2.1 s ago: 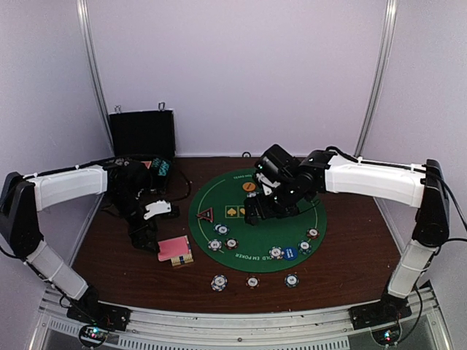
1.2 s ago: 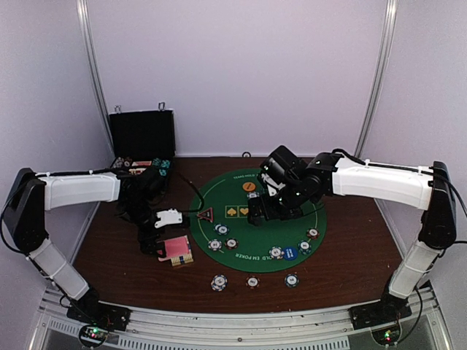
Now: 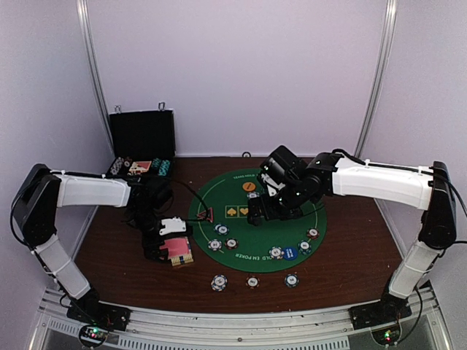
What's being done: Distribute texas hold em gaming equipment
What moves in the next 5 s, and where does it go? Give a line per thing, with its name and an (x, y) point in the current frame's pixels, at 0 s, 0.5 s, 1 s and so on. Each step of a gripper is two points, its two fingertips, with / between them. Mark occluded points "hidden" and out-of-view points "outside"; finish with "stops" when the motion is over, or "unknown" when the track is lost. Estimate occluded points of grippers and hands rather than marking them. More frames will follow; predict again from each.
red-backed card deck: (174, 249) (174, 248) (175, 246) (176, 244) (178, 239) (179, 221) (180, 214) (180, 211) stops
red-backed playing card: (174, 247) (174, 247) (175, 245) (176, 244) (178, 239) (179, 219) (180, 212) (180, 209) stops
robot's left gripper: (163, 238)/(166, 262) (164, 239)/(167, 263) (165, 241)/(168, 260) (166, 242)/(168, 259) (166, 237)/(167, 254) (168, 220)/(170, 237) (171, 211)/(173, 228) (170, 212)/(172, 229) (170, 212)/(172, 229) (170, 212)/(172, 228) (175, 204)/(179, 228)
robot's right gripper: (249, 221)/(278, 216) (250, 223)/(279, 218) (250, 222)/(278, 218) (249, 223)/(276, 219) (245, 219)/(270, 218) (224, 210)/(247, 218) (206, 204)/(222, 218) (192, 205)/(205, 218) (183, 207)/(193, 219) (176, 211)/(180, 217) (176, 213)/(177, 216)

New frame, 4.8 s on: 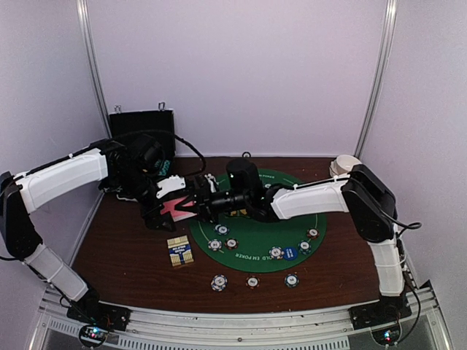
robot's left gripper: (171, 207)/(175, 230) (179, 205)/(182, 229) (179, 205)/(180, 223) (178, 208)/(179, 227) stops
robot's right gripper: (176, 210)/(177, 213) (174, 210)/(175, 213) (174, 208)/(175, 211) (174, 210)/(175, 214) (174, 214)/(175, 217) (176, 212)/(180, 220) (175, 211)/(184, 223) (177, 212)/(185, 222) (184, 210)/(193, 219) (179, 208)/(192, 222) (171, 212)/(183, 226)

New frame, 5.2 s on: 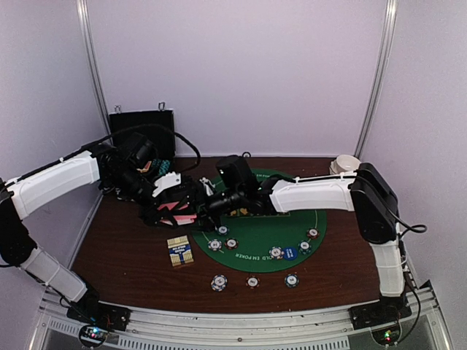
red-backed playing card: (180, 211) (188, 211) (190, 211) (200, 204) (210, 196) (210, 203) (206, 211) stops
robot's right gripper: (173, 213)/(184, 226) (182, 212)/(194, 224) (190, 211)/(196, 218) (203, 212)/(203, 212) (225, 198)/(225, 198) (213, 208)/(213, 208) (211, 213)/(220, 219) (216, 201)/(234, 211) (189, 197)/(207, 211) (175, 202)/(192, 217) (167, 206)/(185, 221)

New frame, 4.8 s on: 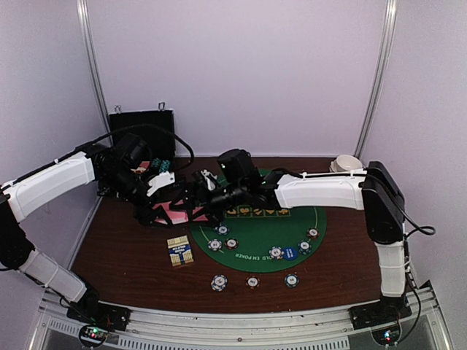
red-backed playing card: (170, 210) (171, 209) (171, 209) (176, 208) (181, 208) (183, 207) (187, 206) (220, 179) (245, 169) (256, 173) (258, 180)
robot's right gripper: (171, 207)/(188, 221) (159, 207)/(176, 222) (157, 209)/(172, 224) (166, 209)/(180, 222) (175, 202)/(188, 214) (186, 207)/(190, 211) (196, 203)/(196, 203) (223, 181)/(223, 181) (255, 159)/(255, 159) (263, 173)/(263, 173) (265, 172)/(271, 175)

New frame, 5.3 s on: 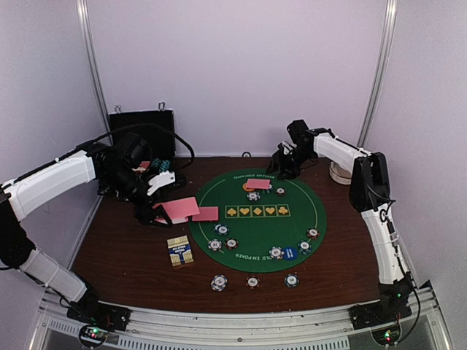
red-backed playing card: (182, 208) (182, 208) (182, 208) (183, 208) (183, 208) (183, 208) (189, 207) (193, 205) (197, 203) (212, 201) (244, 211)
robot's right gripper: (268, 172)/(279, 177) (234, 167)/(251, 177) (201, 188)/(217, 202) (180, 204)/(197, 218) (174, 211)/(190, 224) (180, 210)/(192, 220) (187, 206)/(195, 213) (195, 204)/(200, 208) (200, 205)/(200, 206) (210, 201)/(210, 201) (253, 211)/(253, 211)

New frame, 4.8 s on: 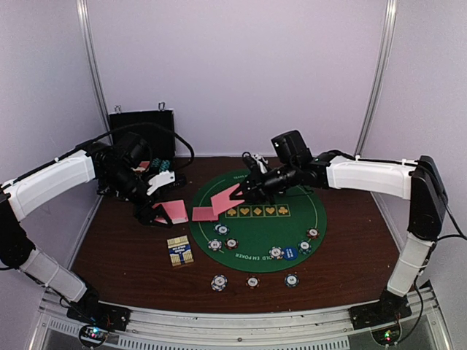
red-backed playing card: (228, 199) (262, 223) (275, 234) (277, 238) stops
red-backed playing card: (170, 210) (170, 210) (171, 209) (171, 209) (171, 209) (171, 209) (171, 209) (173, 209) (179, 209) (182, 209) (183, 209)
robot's right gripper: (231, 198)/(231, 198) (266, 225)/(266, 225) (279, 231)/(283, 232) (263, 212)/(287, 215) (205, 200)/(224, 213) (176, 200)/(192, 215) (165, 206)/(181, 222) (164, 208)/(177, 222) (175, 207)/(185, 217) (183, 205)/(192, 214) (189, 206)/(190, 207)

